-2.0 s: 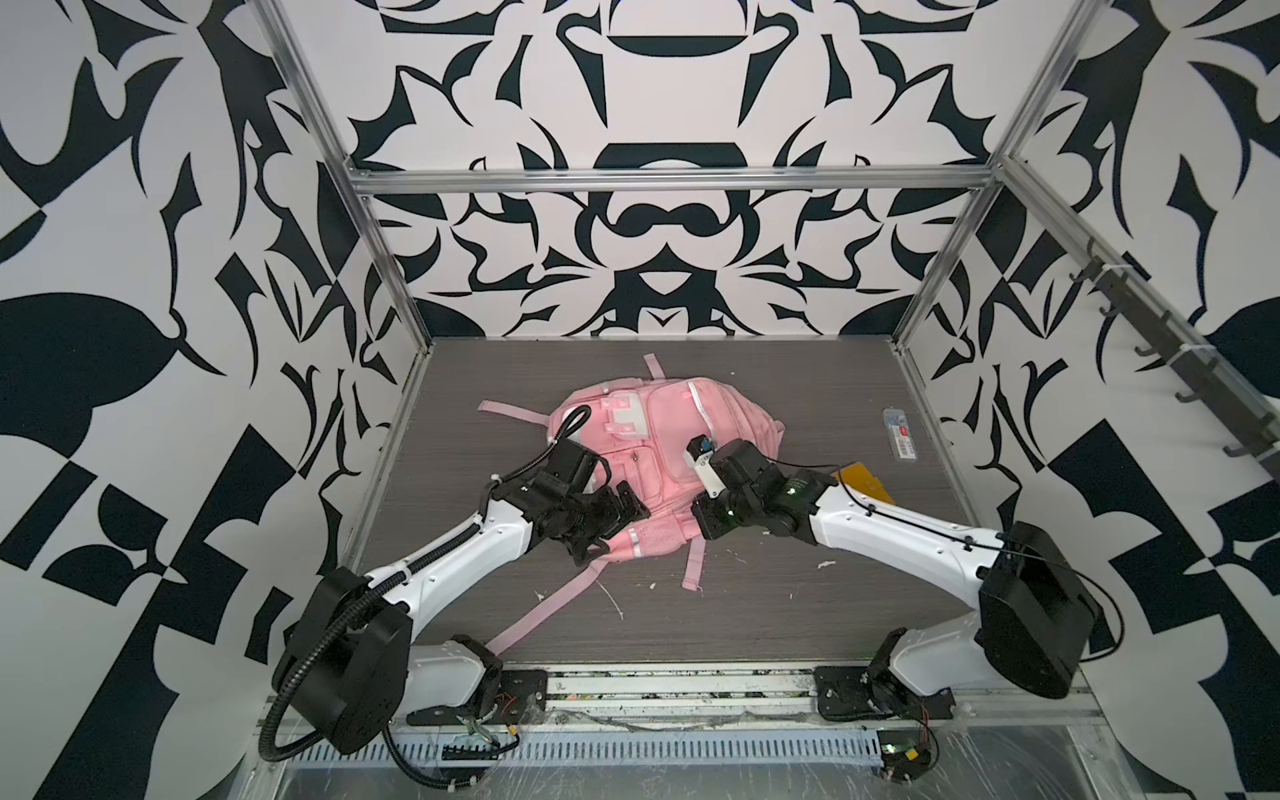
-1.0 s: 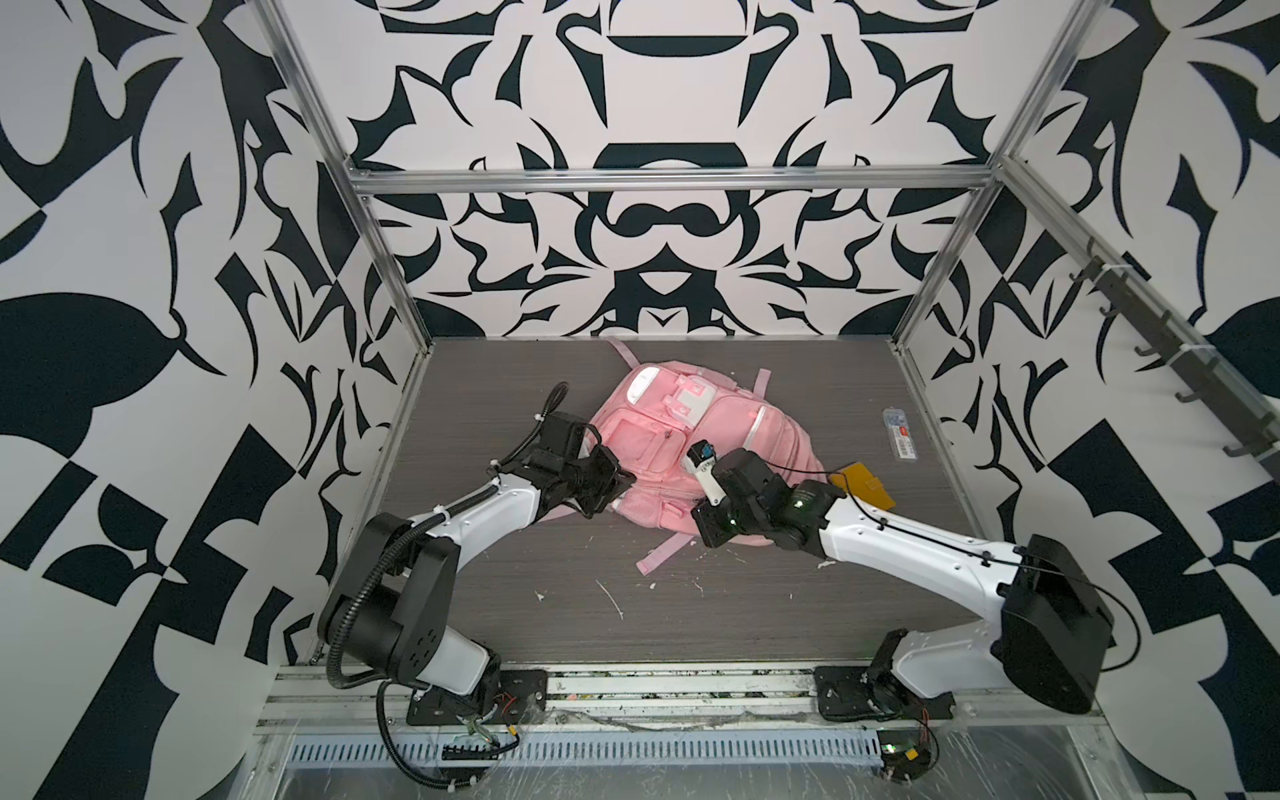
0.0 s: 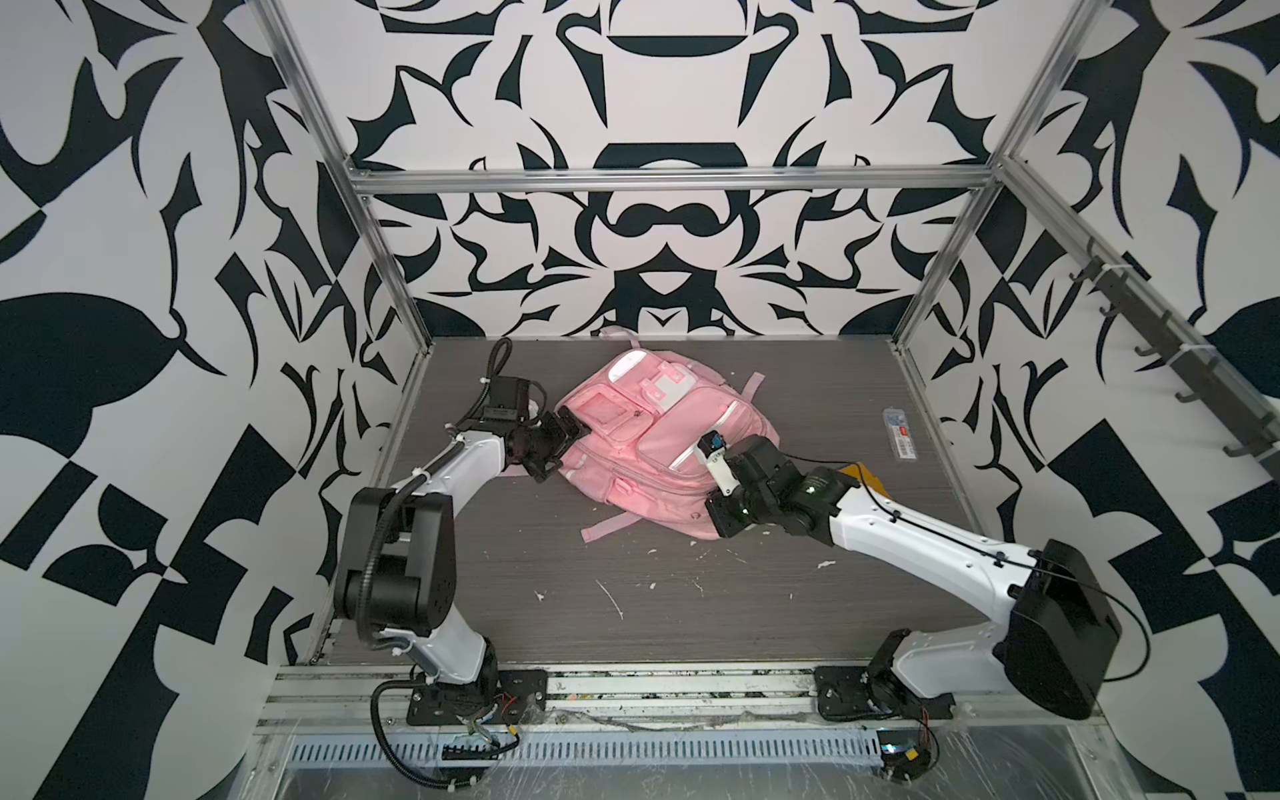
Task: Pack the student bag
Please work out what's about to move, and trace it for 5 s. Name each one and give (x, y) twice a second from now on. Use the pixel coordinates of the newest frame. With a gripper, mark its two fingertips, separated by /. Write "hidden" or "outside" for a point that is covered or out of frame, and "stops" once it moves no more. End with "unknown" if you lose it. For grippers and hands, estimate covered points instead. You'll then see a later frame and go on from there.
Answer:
pink backpack: (666, 440) (662, 437) (658, 434) (652, 440) (640, 453) (631, 461) stops
robot's left gripper: (564, 462)/(591, 431) (619, 506)/(656, 478) (648, 496)/(665, 480) (636, 480)/(637, 478) (591, 481)/(592, 479) (548, 484)/(566, 467) (570, 529)/(605, 501) (591, 536)/(620, 501) (597, 526)/(615, 504) (588, 519)/(611, 486) (580, 517)/(606, 483)
robot's right gripper: (708, 505)/(709, 504) (695, 500)/(696, 499) (686, 502)/(687, 501) (681, 502)/(682, 501) (700, 489)/(701, 489) (706, 493)/(707, 492) (685, 502)/(687, 501) (657, 516)/(659, 515) (652, 518)/(653, 517) stops

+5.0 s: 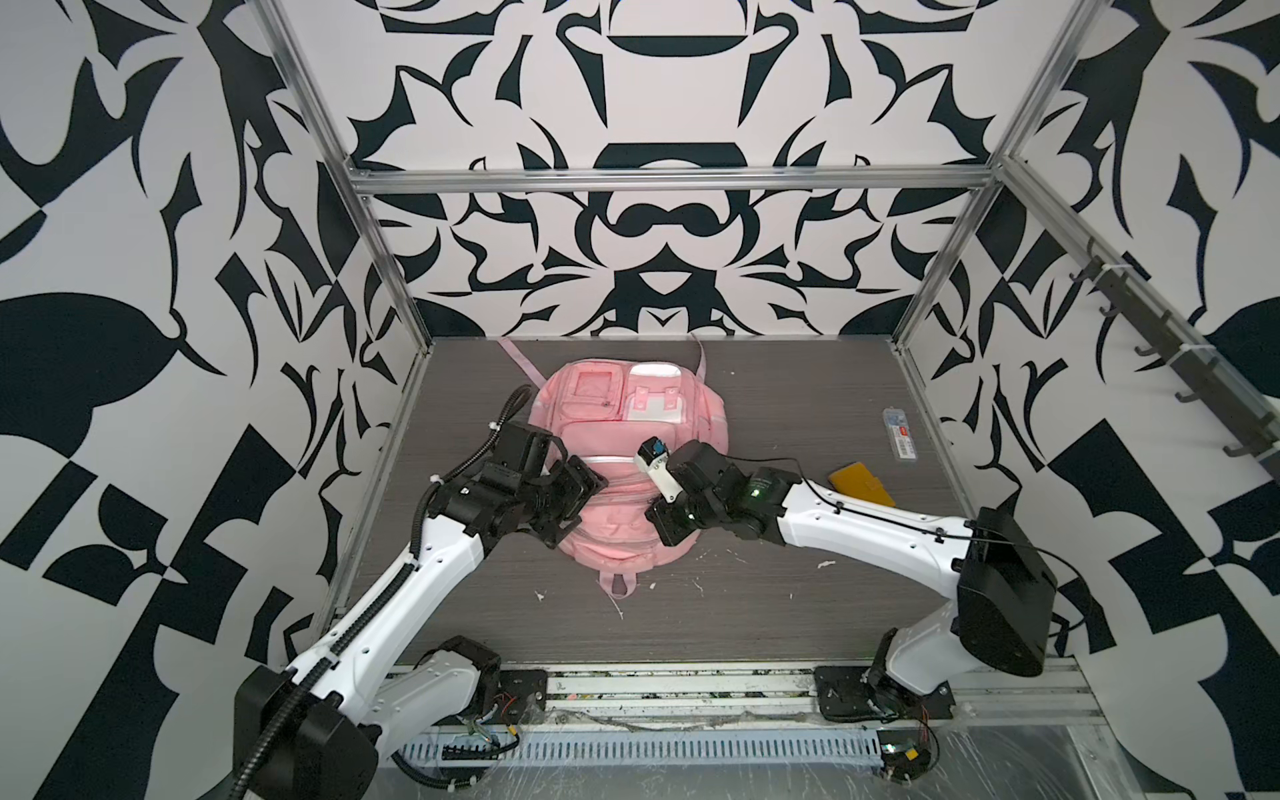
robot's left gripper: (580, 517)/(606, 483) (584, 512)/(609, 478) (603, 507)/(618, 482) (609, 500)/(611, 497) (600, 491)/(602, 488) (594, 489)/(596, 487) (585, 492)/(587, 490) (569, 499)/(577, 492) (554, 476)/(587, 457) (550, 469)/(583, 448) (547, 472)/(580, 449)
robot's right gripper: (647, 515)/(648, 514) (650, 516)/(651, 515) (650, 516)/(651, 515) (650, 516)/(651, 515) (671, 503)/(672, 502) (691, 491)/(692, 490) (713, 476)/(714, 475) (733, 481)/(743, 469) (709, 481)/(718, 469) (672, 506)/(680, 488) (659, 502)/(664, 484)

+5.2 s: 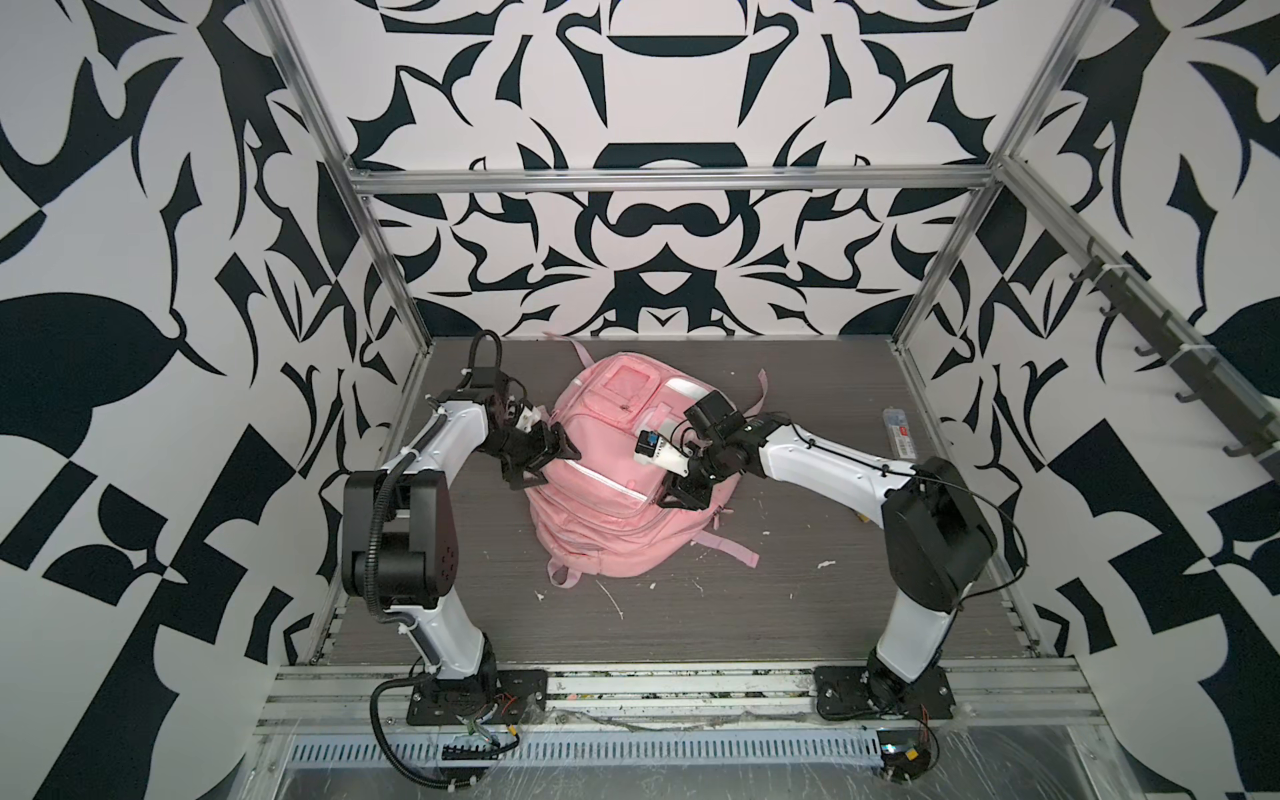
pink backpack: (630, 466) (630, 465) (630, 464) (630, 464) (636, 463) (652, 462) (654, 466) (654, 466) (657, 470) (661, 479) (650, 486)
robot's left gripper: (549, 480)/(580, 458) (562, 501)/(588, 478) (564, 504)/(588, 482) (564, 505)/(588, 482) (567, 510)/(589, 489) (588, 537)/(616, 525) (630, 424)/(660, 431) (654, 431)/(679, 446) (658, 452)/(668, 460) (661, 464)/(663, 466) (648, 464)/(651, 464)
robot's right gripper: (658, 505)/(663, 487) (653, 514)/(656, 500) (653, 521)/(655, 506) (650, 527)/(651, 516) (658, 510)/(659, 508) (711, 488)/(712, 486) (724, 489)/(726, 488) (730, 490)/(731, 489) (736, 489)/(737, 488) stops

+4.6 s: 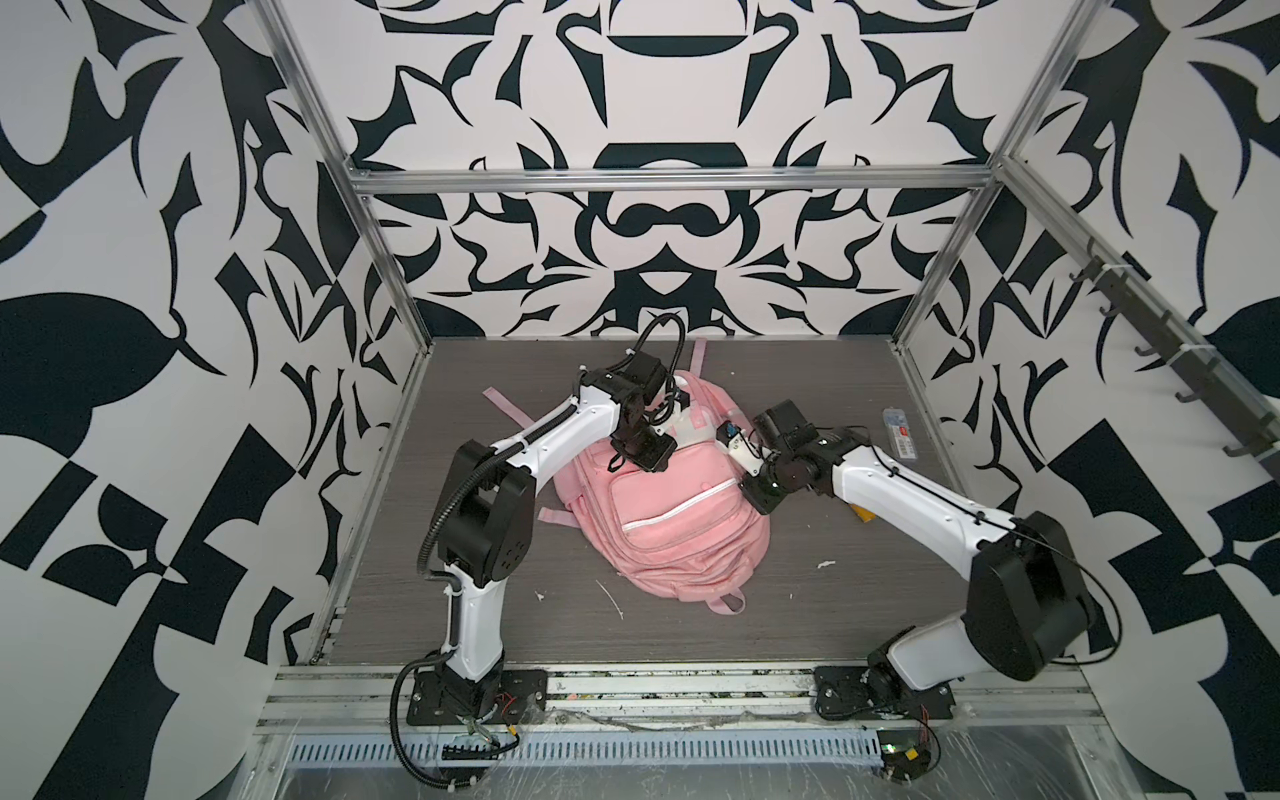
pink backpack: (662, 482) (646, 488) (628, 484) (621, 474) (614, 468) (614, 462) (616, 459) (619, 459) (621, 465) stops
robot's left gripper: (659, 465)/(661, 466) (642, 462)/(645, 462) (629, 458)/(631, 457) (626, 448)/(627, 446) (611, 446)/(612, 443) (611, 440)/(612, 438) (617, 440)/(617, 437) (623, 441)/(624, 438) (620, 447)/(622, 444) (614, 459)/(622, 449) (610, 468)/(641, 452)
robot's right gripper: (746, 490)/(748, 489) (738, 494)/(739, 493) (709, 515)/(710, 513) (672, 534)/(673, 531) (659, 531)/(660, 528) (650, 530)/(651, 528) (641, 525)/(643, 523) (639, 525)/(641, 524) (659, 508)/(677, 494) (785, 465)/(825, 469) (840, 472)/(890, 487)

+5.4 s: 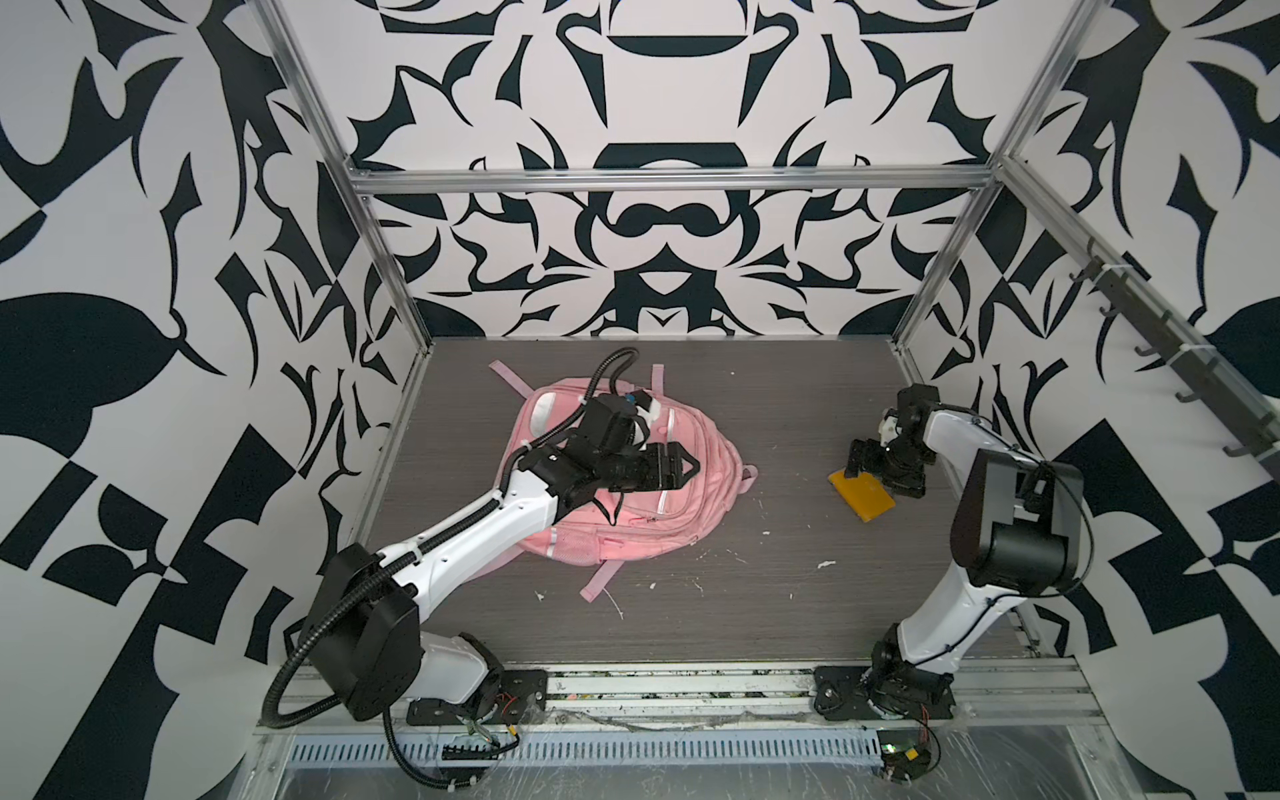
yellow notebook: (862, 490) (846, 508) (827, 523) (809, 537) (792, 544) (790, 540) (792, 538) (764, 440) (730, 418) (741, 420) (755, 423)
robot's left gripper: (665, 471)/(699, 468) (732, 503)/(763, 502) (761, 501)/(783, 497) (750, 524)/(774, 521) (753, 549)/(777, 546) (770, 543)/(791, 539) (782, 532)/(784, 532) (754, 437)/(756, 436) (719, 417)/(720, 416) (720, 411)/(722, 411) (676, 430)/(697, 422)
robot's right gripper: (847, 475)/(890, 490) (835, 494)/(867, 508) (817, 520)/(840, 533) (812, 542)/(825, 554) (802, 544)/(810, 553) (796, 543)/(803, 553) (795, 537)/(808, 554) (781, 453)/(811, 472) (743, 414)/(756, 422) (736, 400)/(736, 401) (770, 406)/(773, 407)

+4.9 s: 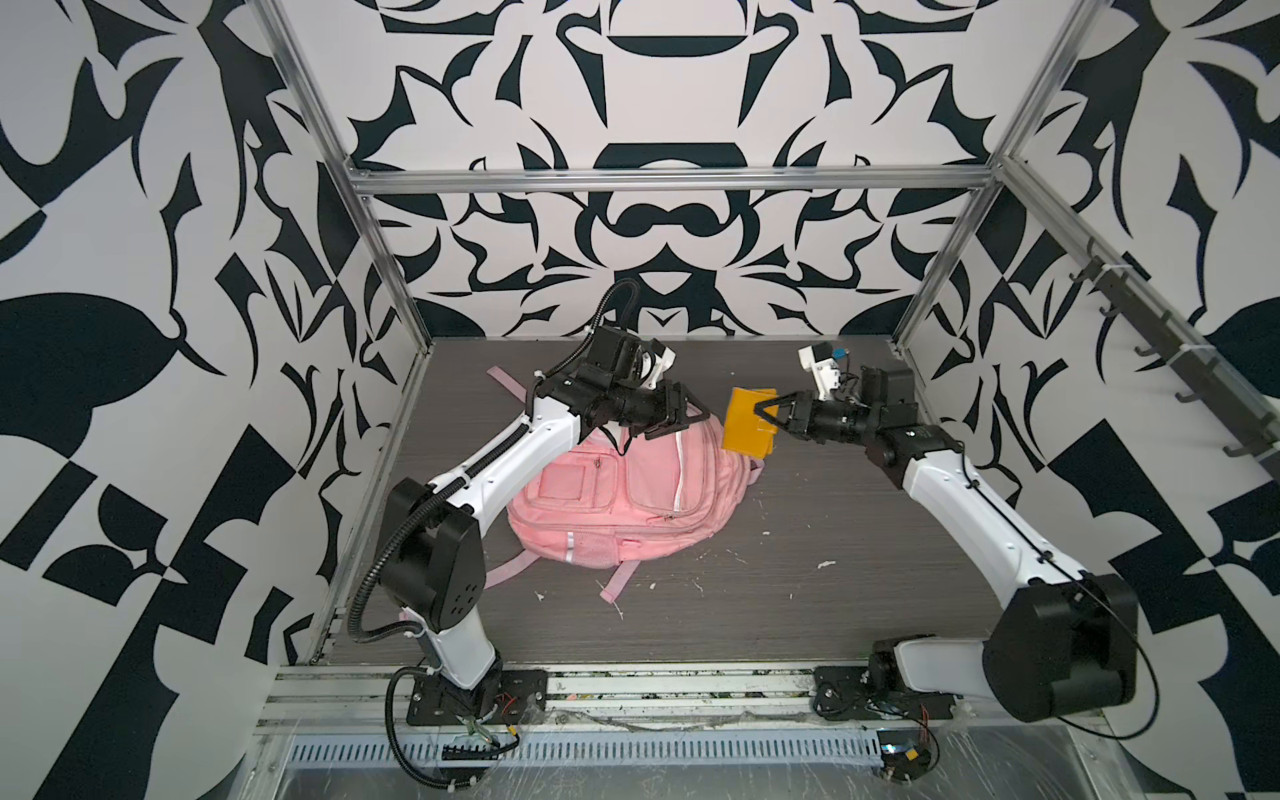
pink backpack: (628, 476) (628, 476) (628, 476) (638, 480) (643, 482) (646, 482) (652, 482) stops
yellow notebook: (750, 422) (777, 429) (785, 441) (786, 445) (767, 448) hidden hidden hidden hidden hidden hidden
robot's left gripper: (688, 423)/(707, 414) (673, 459)/(691, 453) (688, 465)/(688, 465) (699, 471)/(701, 470) (691, 444)/(692, 444) (691, 435)/(691, 435) (694, 429)/(695, 429) (693, 429)/(693, 428) (690, 436)/(690, 436) (704, 457)/(714, 453) (705, 442)/(750, 447)
robot's right gripper: (756, 407)/(759, 409) (785, 413)/(789, 415) (789, 424)/(793, 426) (789, 431)/(793, 432) (774, 435)/(777, 436) (722, 443)/(724, 444) (686, 451)/(688, 452) (683, 443)/(707, 451) (738, 429)/(775, 439) (839, 414)/(885, 434) (862, 412)/(909, 432)

